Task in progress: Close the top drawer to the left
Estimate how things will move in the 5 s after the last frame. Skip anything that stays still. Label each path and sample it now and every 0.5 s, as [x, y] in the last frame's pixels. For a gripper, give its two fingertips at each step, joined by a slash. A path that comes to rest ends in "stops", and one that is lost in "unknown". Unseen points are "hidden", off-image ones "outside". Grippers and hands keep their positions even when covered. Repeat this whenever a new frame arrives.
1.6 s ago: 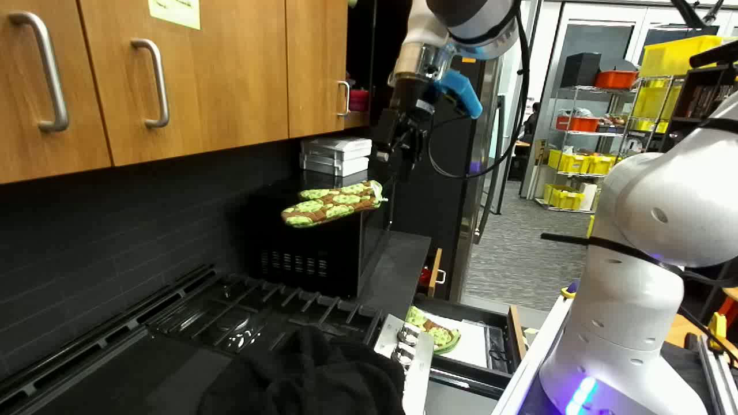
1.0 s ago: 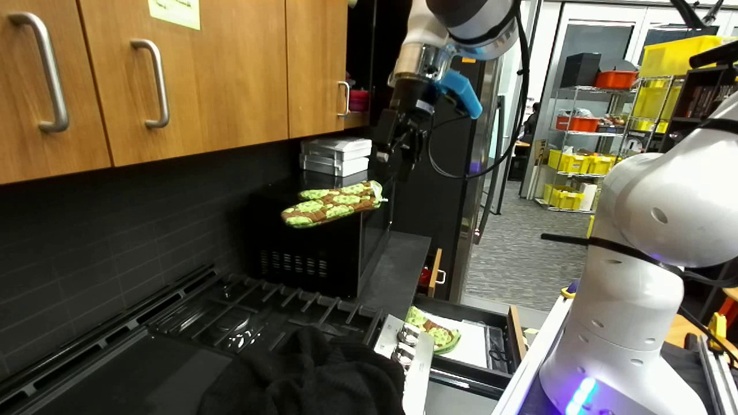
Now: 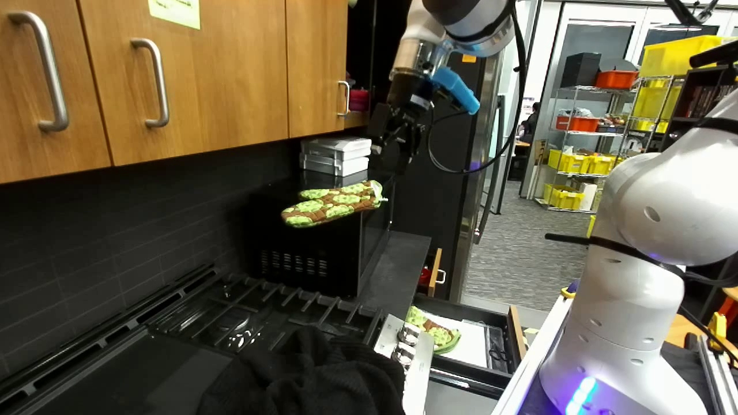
gripper: [397, 175]/[374, 170] [412, 182]/[383, 176] [447, 216]/[417, 211] [450, 221]/[420, 216] [446, 218]/[415, 212] [443, 217]/[413, 208] [461, 243]/[431, 235] [483, 262]/[453, 255] [492, 283]/[464, 275] [510, 307]/[481, 299] [512, 316]/[484, 309]

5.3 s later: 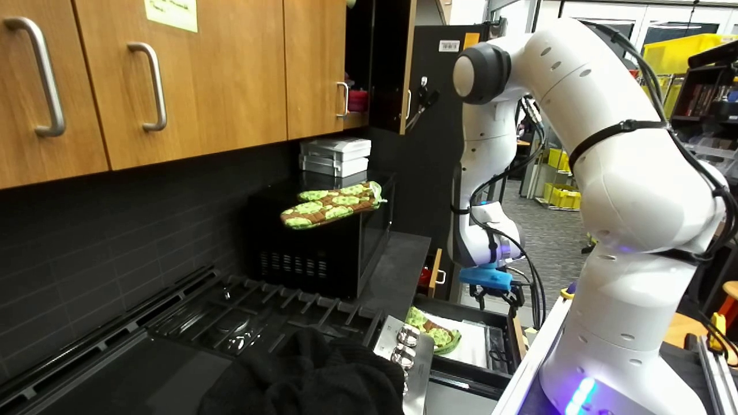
gripper: [512, 316]/[483, 309] [515, 309]/[486, 303] [526, 313]/[498, 309] [528, 318]/[500, 314] [520, 320]/[493, 317] [533, 330]/[506, 327] [527, 330]/[510, 328] [527, 330]/[511, 328] [519, 325]/[503, 320] [510, 319]/[495, 313] [526, 321]/[503, 314]

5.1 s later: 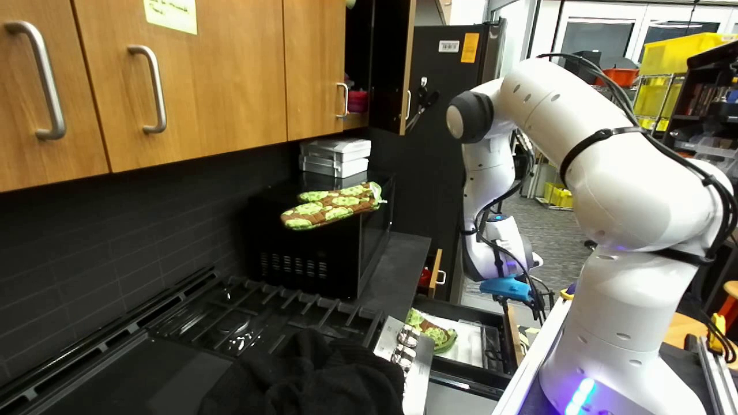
wood-front drawer: [460, 345] [460, 345] [460, 345] [460, 345] [460, 345] [453, 343] [442, 341] [433, 338] [427, 337] [421, 336] [413, 334]
gripper: [534, 317]/[507, 312] [527, 317]/[500, 312] [520, 323]/[493, 319] [521, 335]/[502, 332] [520, 335]/[503, 332] [512, 333]/[495, 330] [494, 328]/[478, 324] [488, 325]/[472, 320] [485, 325]/[468, 320] [474, 326]/[457, 320] [469, 325]/[452, 320]

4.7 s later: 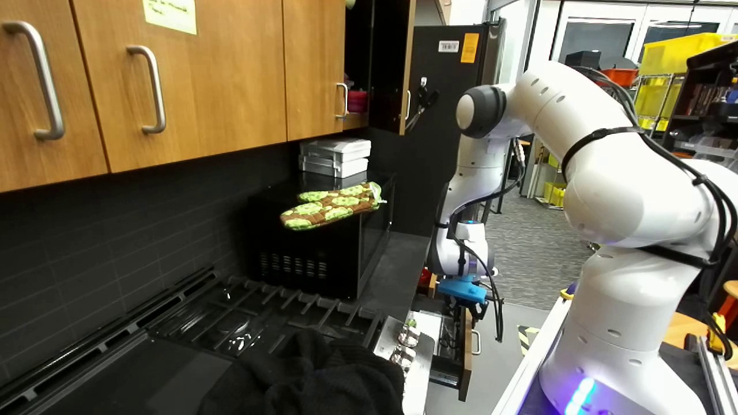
wood-front drawer: [419, 335] [410, 334] [402, 331] [401, 331] [401, 331] [401, 331] [401, 331] [399, 330] [389, 329] [379, 326] [371, 324]
gripper: [472, 326]/[456, 321] [465, 323]/[449, 318] [450, 312]/[434, 305] [453, 314]/[438, 307] [460, 315]/[437, 305] [473, 313]/[449, 302] [481, 314]/[467, 307] [475, 323]/[475, 323] [452, 323]/[452, 323] [438, 320]/[438, 320] [416, 301]/[416, 301]

